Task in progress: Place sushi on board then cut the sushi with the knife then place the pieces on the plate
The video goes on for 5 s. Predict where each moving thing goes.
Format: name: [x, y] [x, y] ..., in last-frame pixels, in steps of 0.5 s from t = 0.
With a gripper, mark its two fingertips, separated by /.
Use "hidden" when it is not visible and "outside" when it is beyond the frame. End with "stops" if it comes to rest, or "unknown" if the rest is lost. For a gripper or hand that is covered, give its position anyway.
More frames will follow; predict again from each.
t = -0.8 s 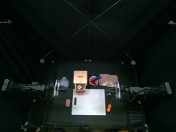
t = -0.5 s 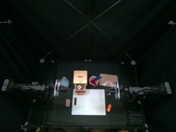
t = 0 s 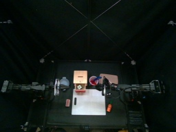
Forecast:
robot's left gripper: [68, 87]/[68, 87] [68, 88]/[68, 88] [68, 84]/[68, 84] [67, 81]/[67, 82] [67, 82]/[67, 82] [67, 82]/[67, 82] [67, 82]/[67, 82] [67, 81]/[67, 81] [67, 80]/[67, 80] stops
robot's right gripper: [93, 86]/[93, 86] [89, 87]/[89, 87] [83, 87]/[83, 87] [79, 87]/[80, 86] [75, 87]/[80, 82] [76, 88]/[81, 83] [80, 86]/[85, 82] [88, 84]/[93, 80] [85, 87]/[90, 83] [78, 88]/[83, 84] [77, 88]/[82, 85]

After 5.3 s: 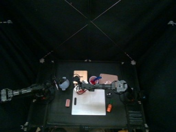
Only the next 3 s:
robot's right gripper: [77, 87]/[82, 84] [77, 87]/[82, 84] [77, 87]/[81, 84] [77, 87]/[81, 84] [83, 89]/[87, 84] [95, 93]/[98, 88] [93, 94]/[95, 89]

